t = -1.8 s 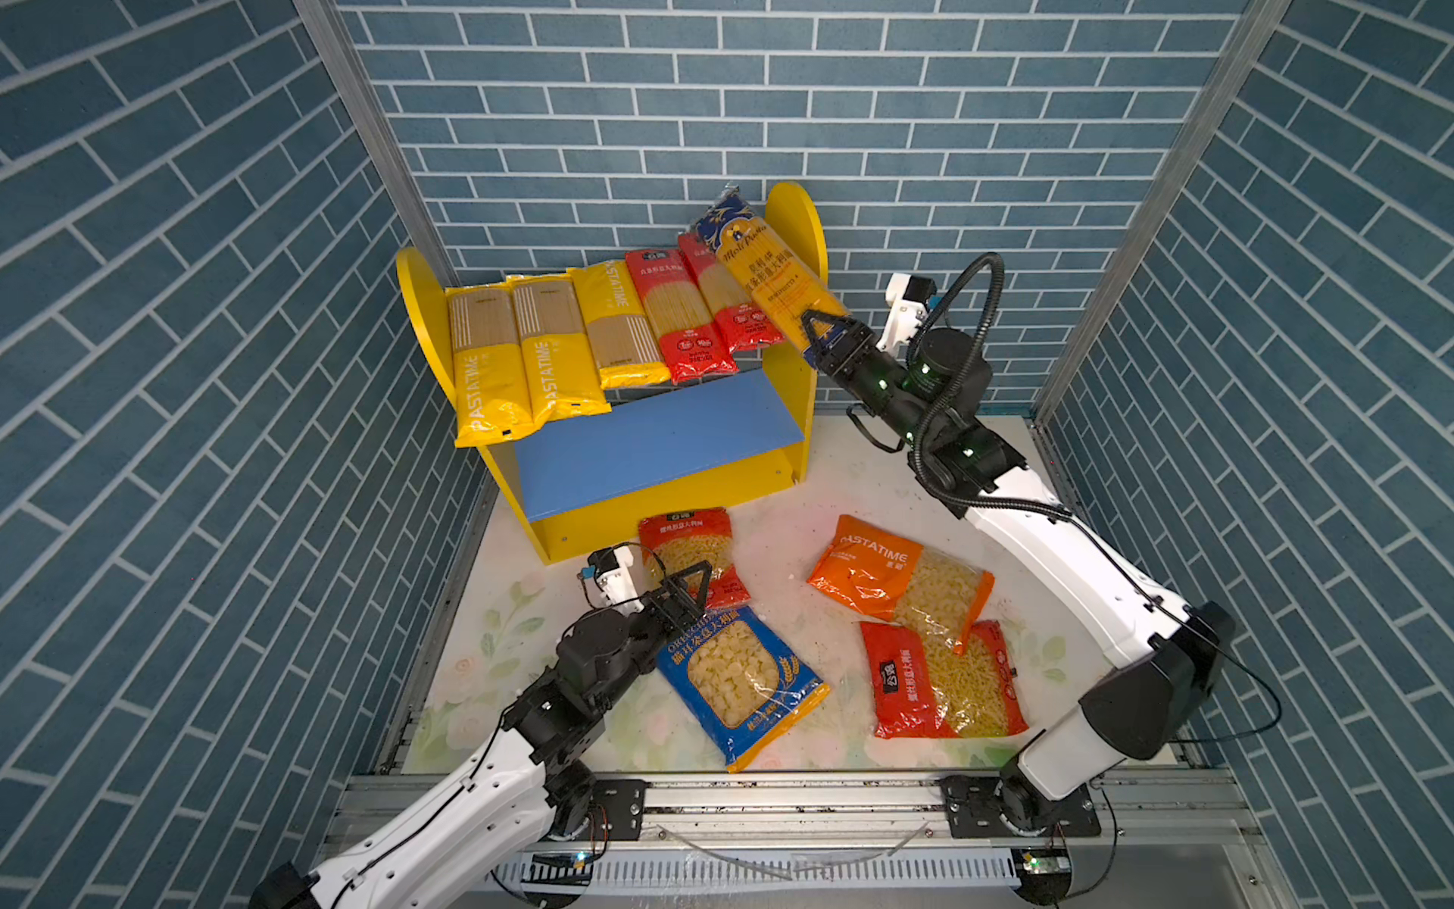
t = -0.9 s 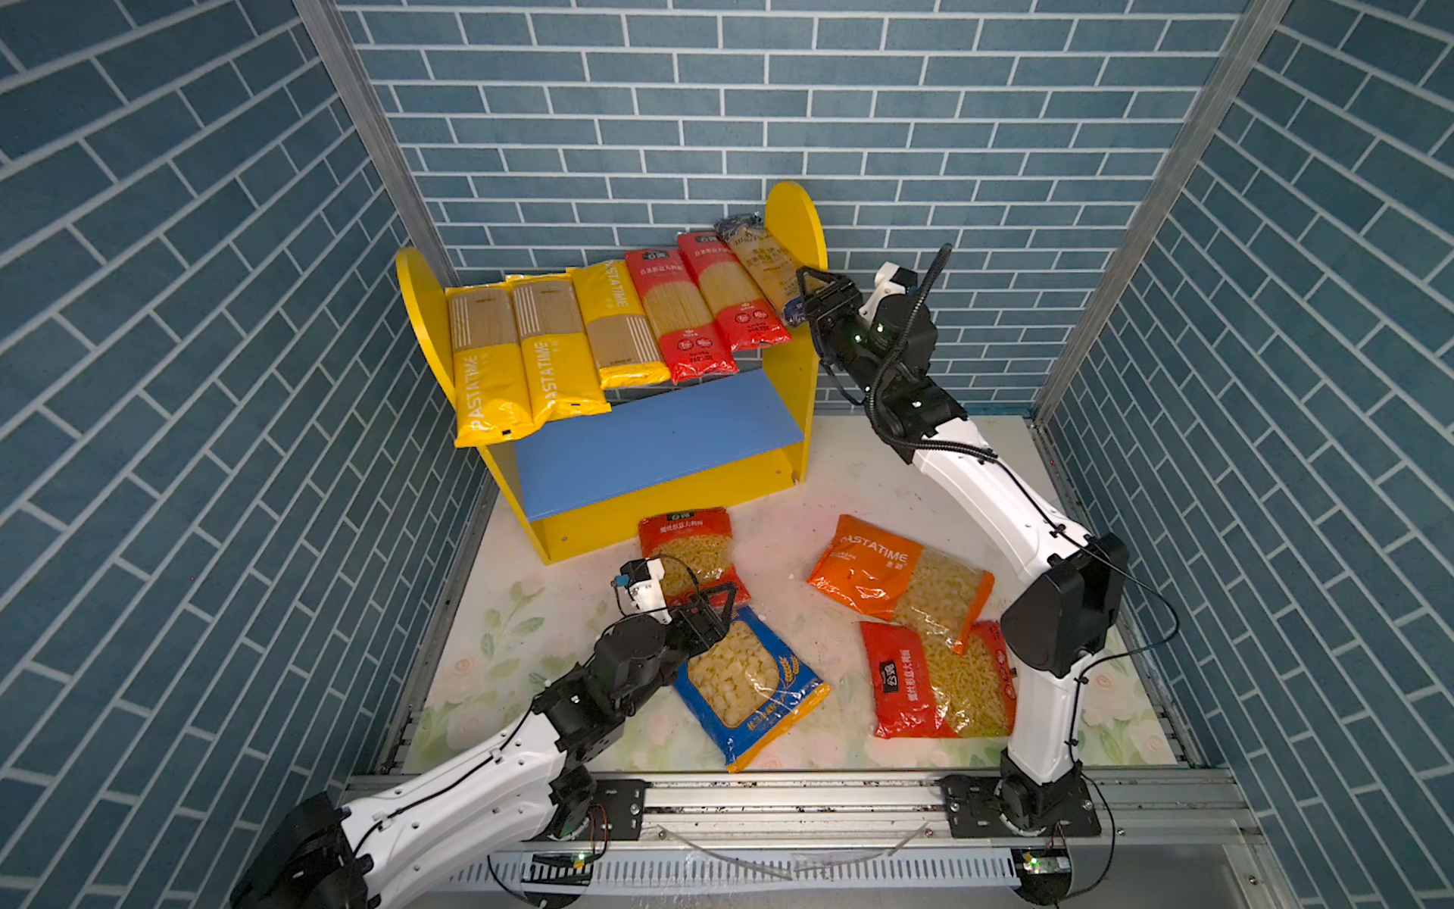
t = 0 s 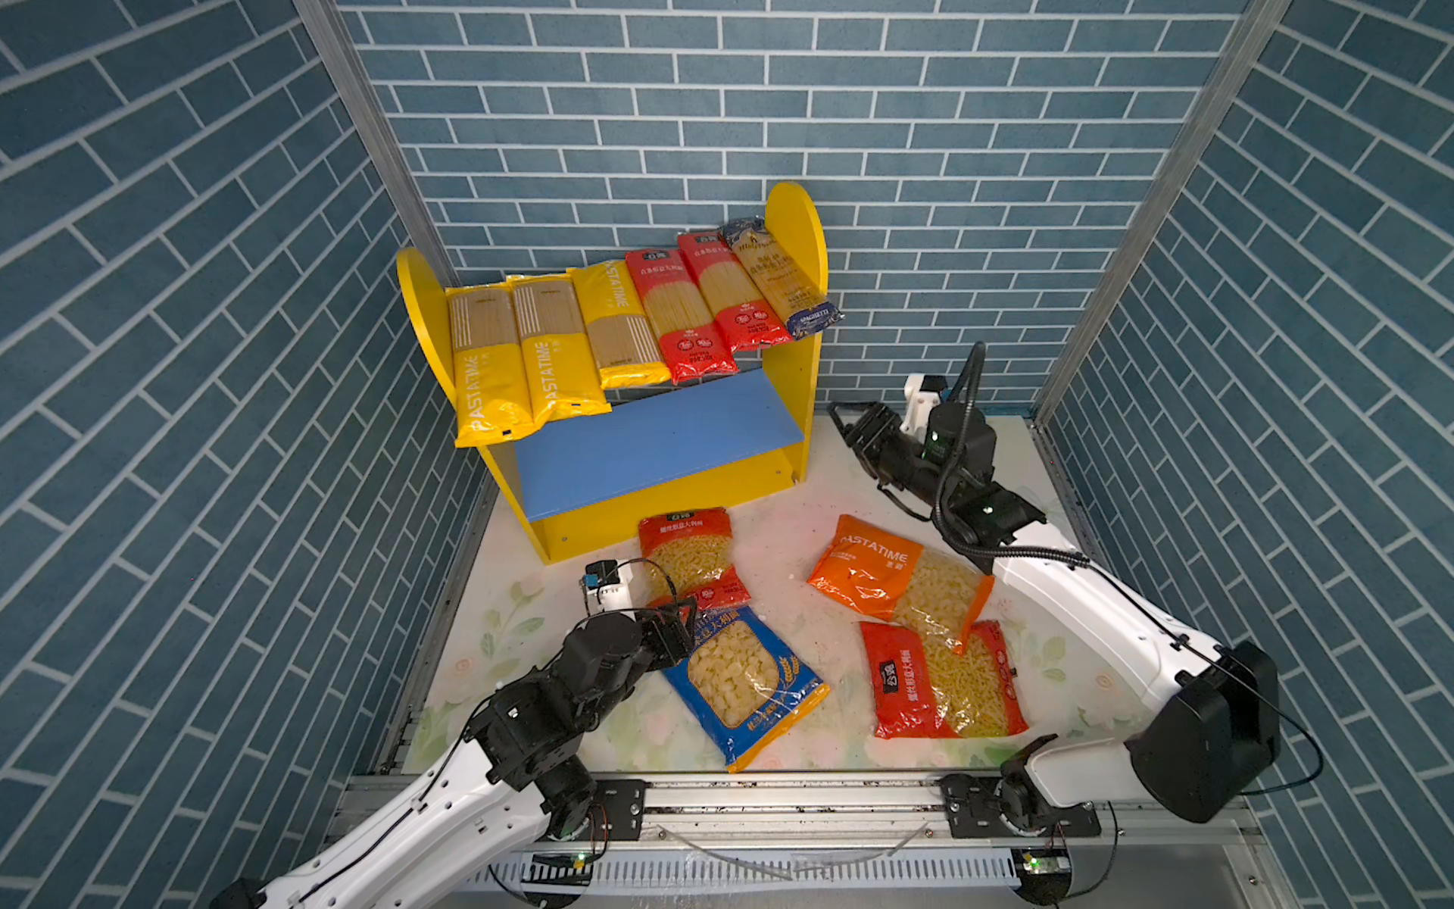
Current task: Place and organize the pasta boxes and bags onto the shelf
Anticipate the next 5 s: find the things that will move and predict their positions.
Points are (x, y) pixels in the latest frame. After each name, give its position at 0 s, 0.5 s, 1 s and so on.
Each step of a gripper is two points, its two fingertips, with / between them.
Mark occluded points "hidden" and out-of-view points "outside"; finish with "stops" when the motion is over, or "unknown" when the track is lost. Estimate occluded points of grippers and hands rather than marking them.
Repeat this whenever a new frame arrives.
red pasta bag: (693, 564) (693, 564) (693, 564) (691, 564) (684, 566) (729, 604) (738, 607) (735, 599) (731, 591) (722, 582) (677, 498)
robot's left gripper: (656, 612)/(696, 603) (636, 654)/(680, 639) (636, 632)/(674, 614) (644, 632)/(679, 615) (629, 620)/(666, 603) (639, 618)/(677, 603) (674, 632)/(712, 621) (686, 620)/(717, 611) (693, 602)/(704, 599) (678, 598)/(681, 598) (644, 549)/(646, 549)
robot's right gripper: (830, 405)/(844, 425) (790, 572)/(815, 582) (727, 577)/(762, 590) (701, 564)/(724, 576) (699, 554)/(702, 557) (750, 607)/(752, 609) (768, 616)/(783, 635) (748, 599)/(764, 612) (753, 603)/(755, 604) (732, 576)/(733, 576) (685, 477)/(686, 477)

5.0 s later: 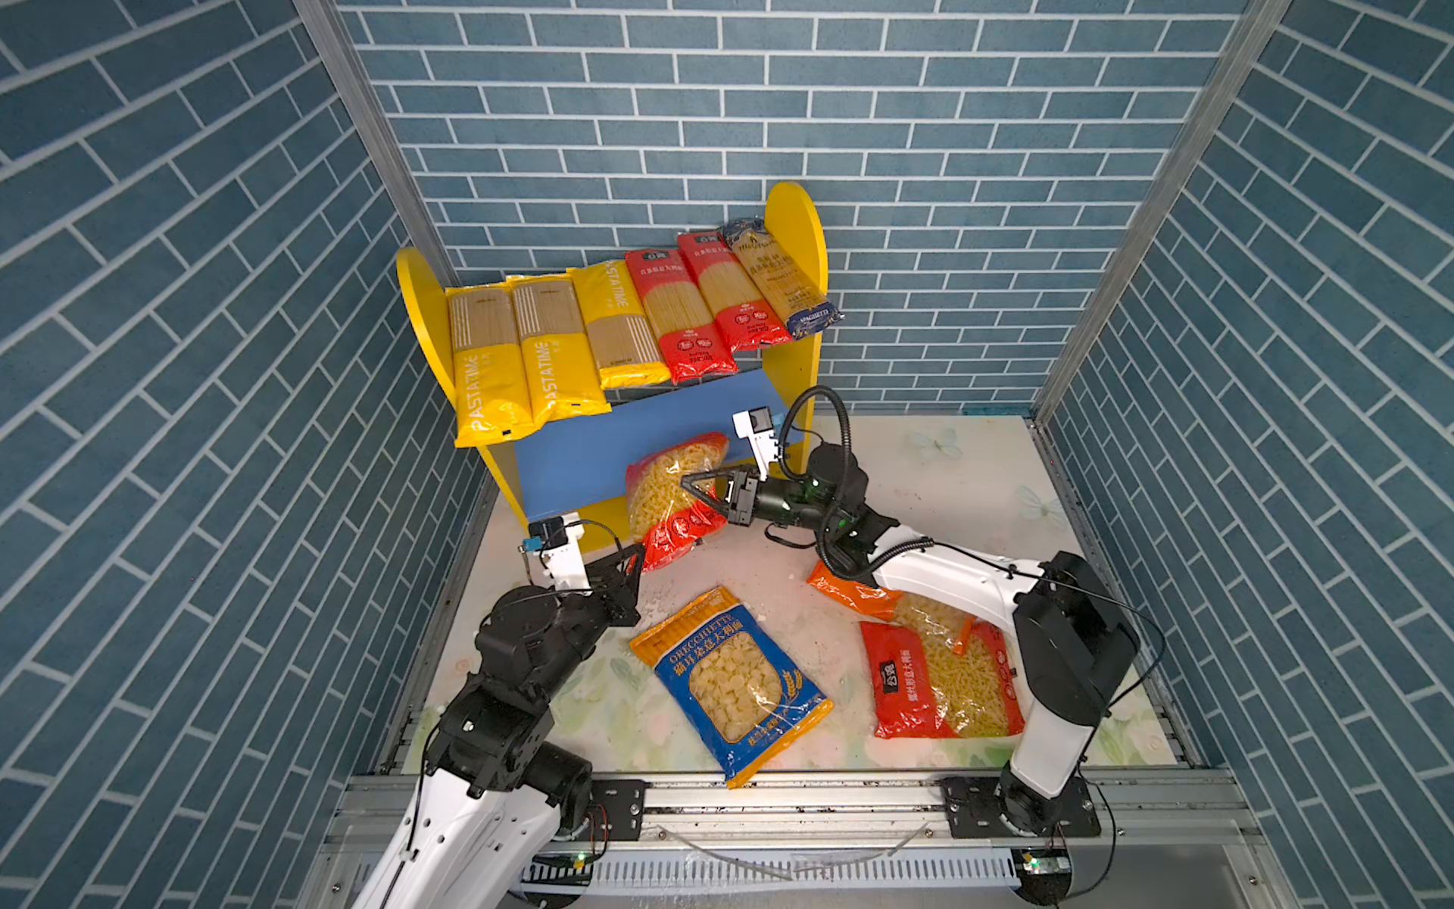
red pasta bag: (677, 498) (636, 489) (631, 476) (617, 447) (599, 454) (588, 461) stops
robot's left gripper: (644, 549)/(646, 549) (622, 532)/(625, 531) (590, 518)/(596, 516) (568, 557)/(604, 534) (566, 568)/(602, 543) (595, 563)/(626, 534) (602, 530)/(619, 506) (607, 494)/(613, 484) (589, 479)/(589, 477) (594, 476)/(595, 474) (602, 488)/(616, 474)
robot's right gripper: (685, 477)/(686, 477) (657, 468)/(657, 468) (642, 463)/(643, 463) (629, 435)/(631, 436) (608, 458)/(609, 458) (608, 476)/(621, 484) (680, 490)/(693, 503) (722, 512)/(732, 524) (743, 519)/(756, 528) (732, 537)/(746, 545) (734, 539)/(748, 547)

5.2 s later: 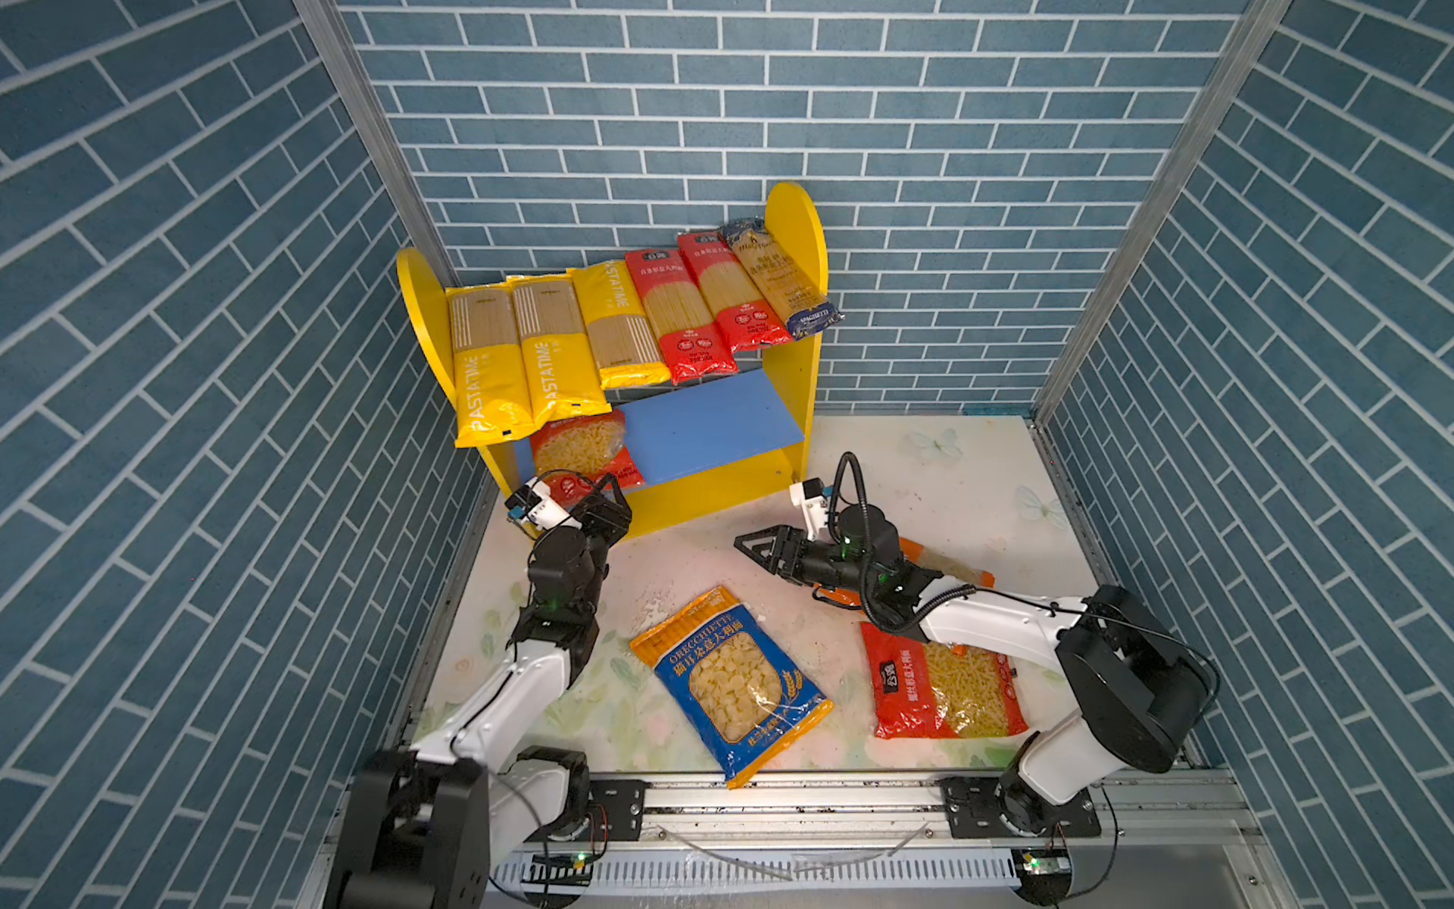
red pasta bag: (941, 679) (941, 679) (941, 679) (936, 678) (910, 667) (869, 651) (850, 644) (822, 640) (802, 636) (808, 615) (795, 566)
blue and orange pasta bag: (732, 684) (732, 684) (732, 684) (732, 684) (732, 684) (732, 684) (732, 684) (709, 681) (695, 677) stops
robot's left gripper: (592, 495)/(613, 476) (580, 521)/(614, 502) (664, 574)/(700, 570) (732, 612)/(770, 620) (724, 606)/(763, 612) (765, 628)/(802, 638) (793, 657)/(830, 667) (731, 638)/(766, 638) (740, 642)/(774, 642) (731, 632)/(767, 620) (734, 621)/(768, 607)
robot's right gripper: (736, 541)/(751, 549) (765, 555)/(784, 561) (856, 612)/(887, 616) (878, 689)/(914, 692) (802, 623)/(833, 627) (878, 595)/(911, 606) (887, 642)/(914, 662) (843, 644)/(865, 662) (826, 646)/(842, 657) (834, 618)/(836, 620) (842, 585)/(844, 587)

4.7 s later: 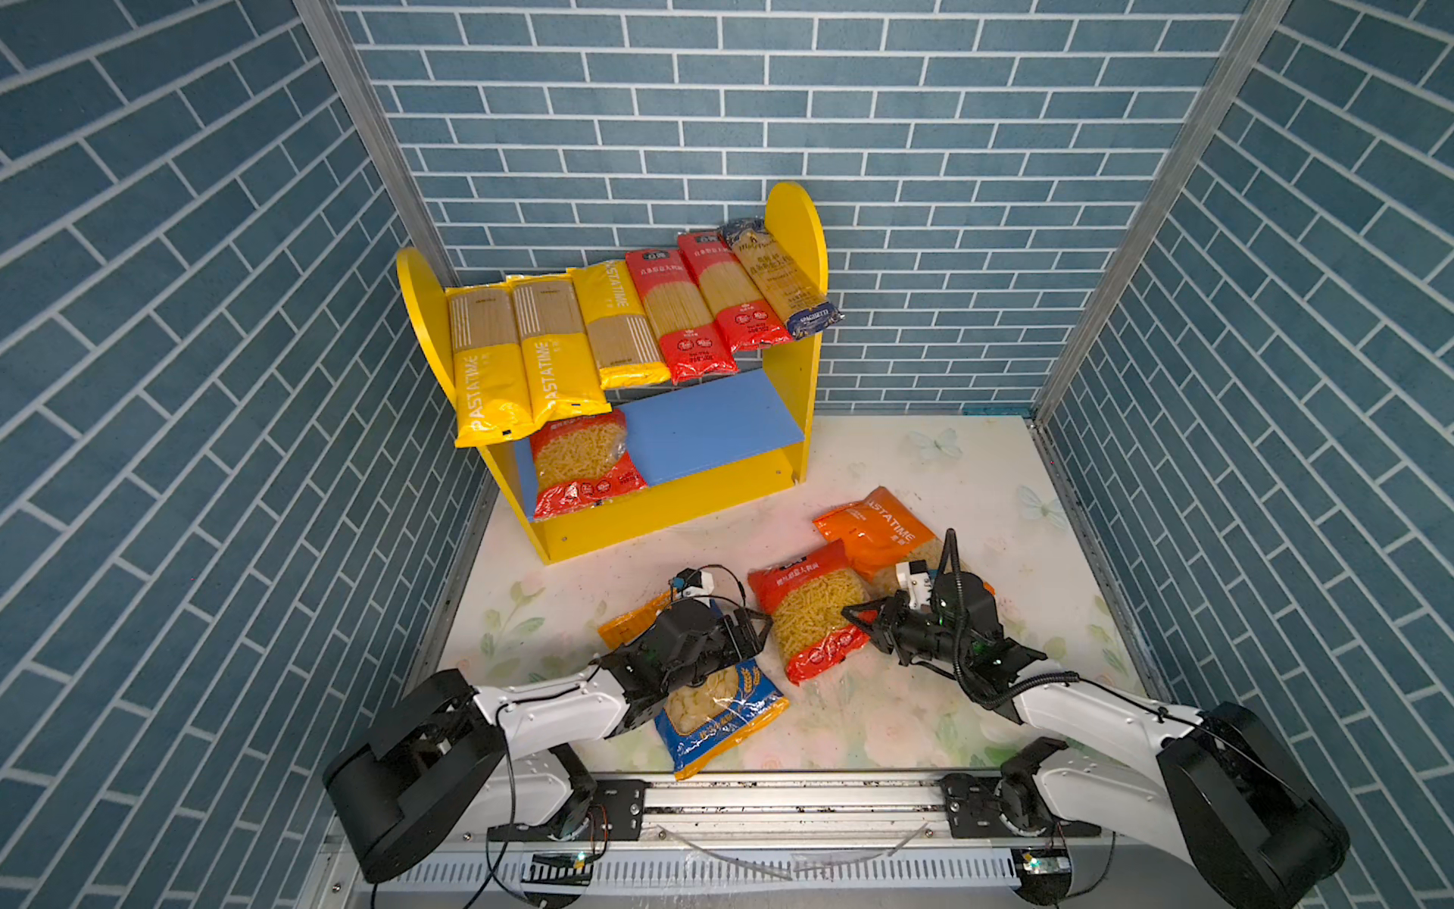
red pasta bag: (813, 609) (782, 537) (732, 468) (693, 436) (686, 434) stops
robot's left gripper: (736, 636)/(770, 621) (701, 589)/(736, 577) (658, 610)/(693, 596) (669, 612)/(702, 598) (664, 618)/(699, 603) stops
robot's right gripper: (843, 611)/(844, 614) (828, 531)/(829, 532) (736, 446)/(737, 447) (699, 416)/(699, 417) (725, 469)/(727, 470) (693, 423)/(694, 425) (694, 435)/(695, 437) (699, 439)/(702, 446) (715, 450)/(721, 468) (688, 451)/(694, 461) (691, 462)/(691, 462)

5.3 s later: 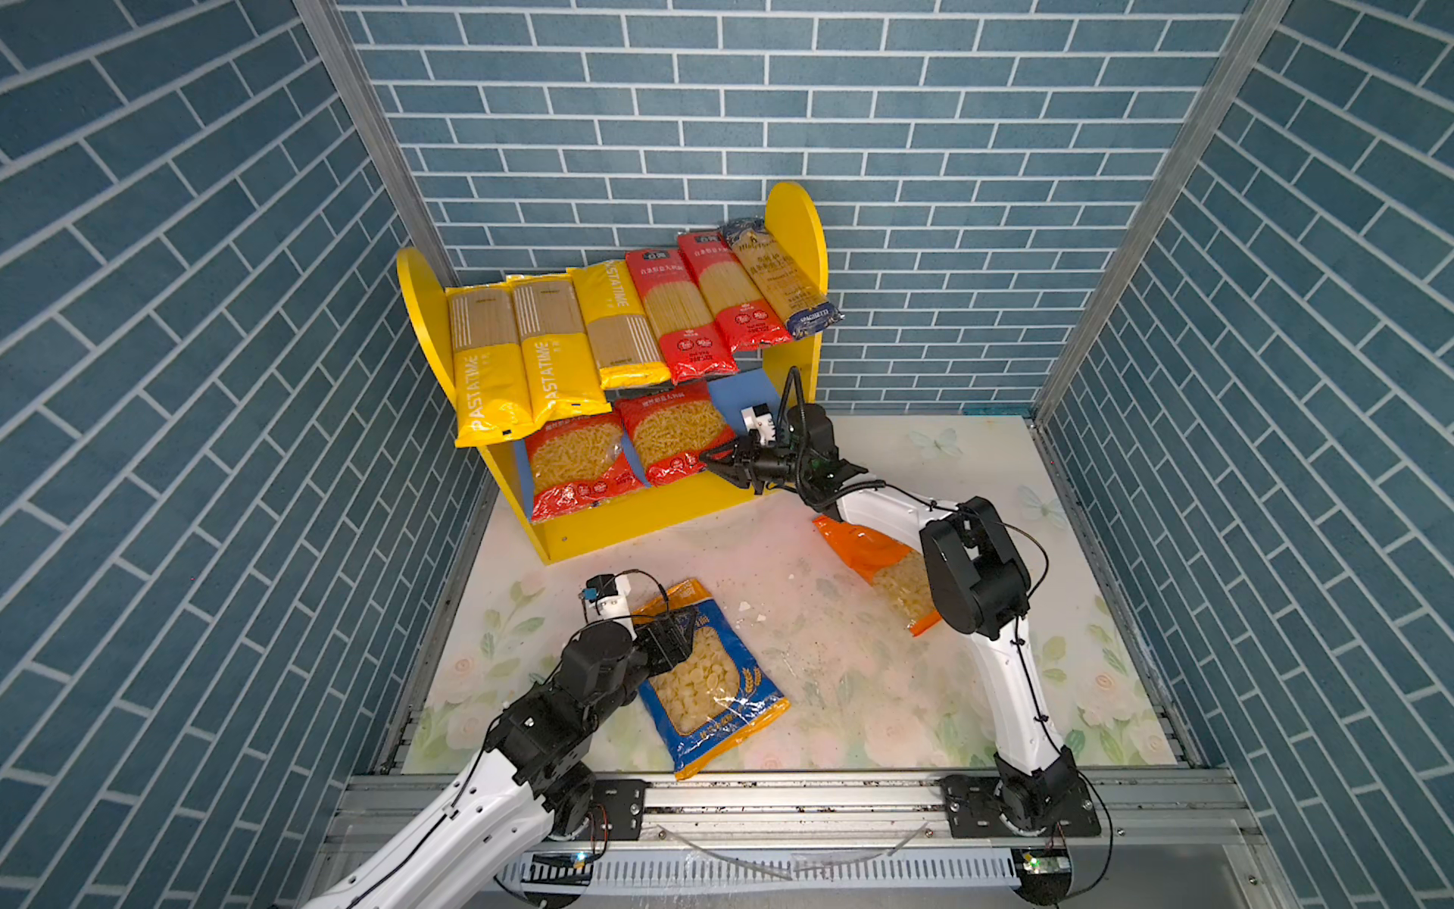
orange pasta bag: (902, 559) (888, 564) (862, 574) (835, 583) (825, 591) (825, 590) (827, 592) (828, 590) (815, 550) (783, 485) (754, 438)
robot's left gripper: (660, 624)/(695, 611) (674, 622)/(710, 613) (761, 627)/(806, 635) (749, 613)/(794, 613) (749, 596)/(794, 596) (781, 608)/(813, 612) (803, 616)/(808, 616) (802, 616)/(806, 616) (797, 575)/(802, 578) (775, 506)/(781, 509) (750, 465)/(755, 467)
robot's right gripper: (698, 457)/(701, 463) (756, 493)/(764, 509) (900, 531)/(927, 543) (831, 575)/(856, 581) (878, 581)/(902, 598) (853, 609)/(874, 623) (858, 606)/(866, 609) (861, 593)/(868, 595) (858, 558)/(864, 559) (826, 470)/(832, 471) (790, 424)/(795, 425)

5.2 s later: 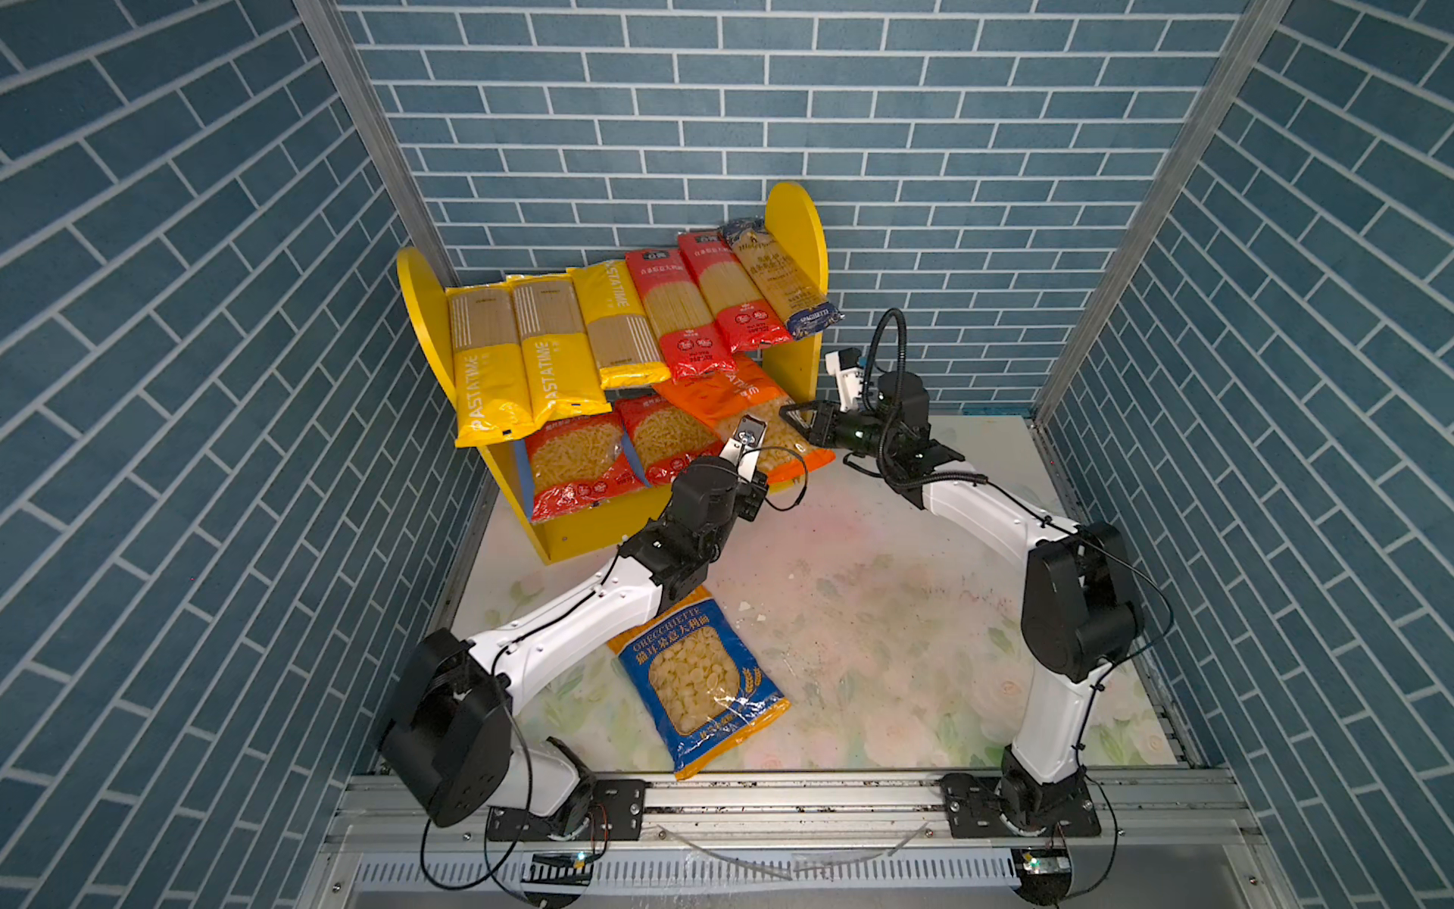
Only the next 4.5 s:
robot's left gripper: (745, 448)/(751, 451) (740, 429)/(744, 431) (744, 429)/(748, 430) (743, 433)/(748, 434) (729, 435)/(734, 435) (701, 440)/(705, 440) (728, 426)/(732, 426) (709, 437)/(730, 433) (691, 469)/(719, 466) (675, 569)/(709, 569)
robot's right gripper: (784, 408)/(789, 409) (779, 400)/(788, 402) (810, 406)/(835, 413) (792, 452)/(815, 477) (770, 438)/(776, 448) (743, 437)/(748, 443) (771, 421)/(775, 427) (785, 415)/(794, 432) (813, 429)/(821, 447) (770, 538)/(789, 546)

